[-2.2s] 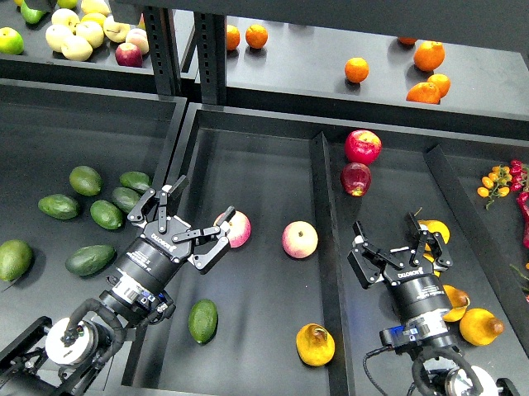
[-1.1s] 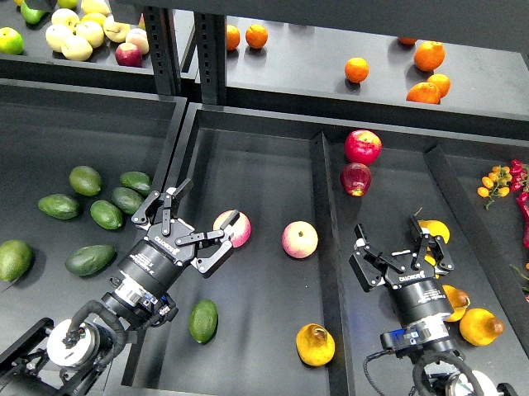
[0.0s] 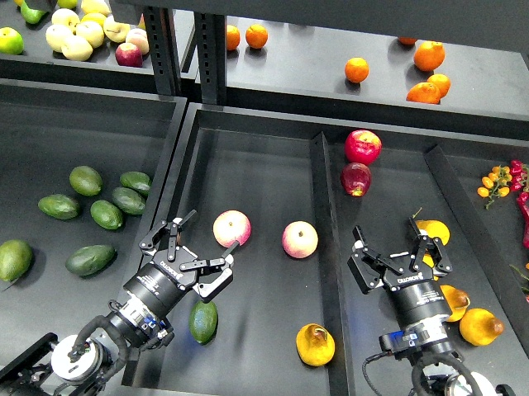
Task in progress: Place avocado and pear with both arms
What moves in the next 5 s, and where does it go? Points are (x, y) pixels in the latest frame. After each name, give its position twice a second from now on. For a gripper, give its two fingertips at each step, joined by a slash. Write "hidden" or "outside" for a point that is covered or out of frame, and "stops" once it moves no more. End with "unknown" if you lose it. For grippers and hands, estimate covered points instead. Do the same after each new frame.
bright green avocado: (203, 321) (203, 321) (203, 321) (203, 321) (203, 321) (203, 321) (203, 321) (203, 321) (203, 322) (209, 315) (230, 295)
left gripper: (195, 212)/(238, 243) (217, 201)/(256, 241) (261, 205)/(255, 260) (232, 241)/(193, 270) (212, 281)/(156, 283) (210, 304)/(156, 299) (226, 319)/(175, 315) (224, 321)/(175, 317) (220, 323)/(177, 320) (224, 315)/(192, 315) (244, 291)/(213, 295)
right gripper: (357, 228)/(412, 219) (360, 223)/(414, 215) (389, 173)/(443, 169) (402, 133)/(454, 132) (411, 127)/(463, 129) (408, 119)/(459, 122) (408, 118)/(460, 121) (407, 118)/(458, 122) (405, 122)/(455, 125) stops

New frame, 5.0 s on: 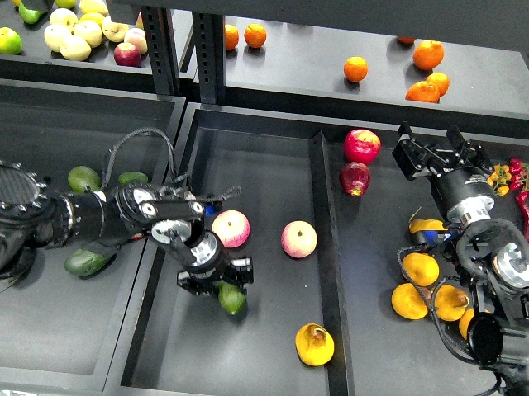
bright green avocado: (231, 295) (143, 240) (72, 227) (81, 248) (89, 250) (98, 259) (113, 272) stops
left gripper: (244, 291)/(213, 295) (157, 232)/(126, 243) (85, 216)/(55, 233) (96, 238)/(68, 255) (105, 240)/(76, 257) (109, 240)/(77, 260) (115, 237)/(79, 263) (110, 200)/(80, 235) (116, 107)/(121, 159) (147, 132)/(185, 176) (139, 161)/(186, 188)
right gripper: (404, 124)/(454, 127) (400, 131)/(450, 133) (396, 137)/(445, 139) (391, 139)/(441, 141) (386, 139)/(436, 139) (384, 139)/(434, 140) (381, 140)/(431, 140) (377, 142)/(427, 142) (359, 157)/(408, 148) (337, 191)/(384, 170) (302, 190)/(337, 144)

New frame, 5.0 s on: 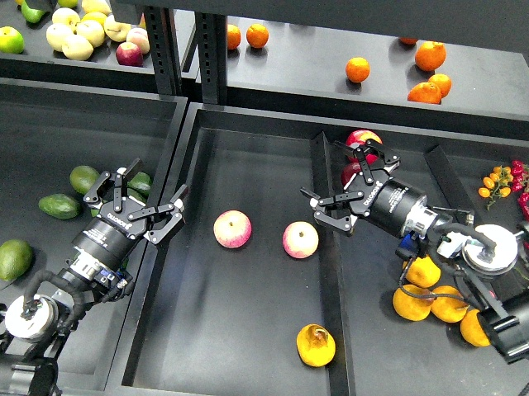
yellow pear: (315, 345) (315, 345) (315, 345) (315, 345) (315, 345) (315, 346) (312, 331) (315, 300) (346, 276) (384, 318) (390, 335)
left gripper: (139, 161)/(186, 188) (152, 178)/(197, 206) (167, 191)/(210, 220) (174, 194)/(217, 224) stops
right gripper: (302, 190)/(336, 144) (308, 253)/(327, 236) (314, 286)/(324, 336) (313, 301)/(324, 349) (308, 321)/(319, 363) (305, 328)/(313, 359) (304, 314)/(309, 338) (308, 286)/(310, 307) (340, 261)/(340, 282) (377, 303)/(377, 324) (385, 320)/(386, 343)

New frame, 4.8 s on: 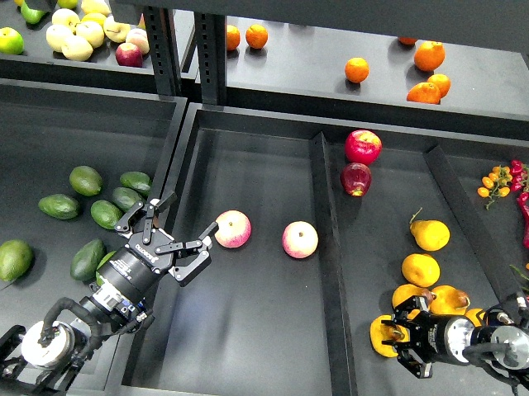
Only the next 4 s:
left gripper: (174, 195)/(217, 224) (174, 194)/(217, 224) (174, 198)/(216, 228) (180, 193)/(222, 226) (190, 172)/(232, 208) (193, 164)/(235, 201) (184, 181)/(225, 214) (180, 194)/(221, 226) (186, 171)/(230, 207)
right gripper: (382, 322)/(383, 342) (390, 318)/(391, 344) (392, 280)/(389, 325) (388, 213)/(369, 256) (369, 165)/(332, 199) (347, 183)/(312, 220) (379, 218)/(425, 212) (365, 249)/(415, 240) (356, 211)/(409, 202)

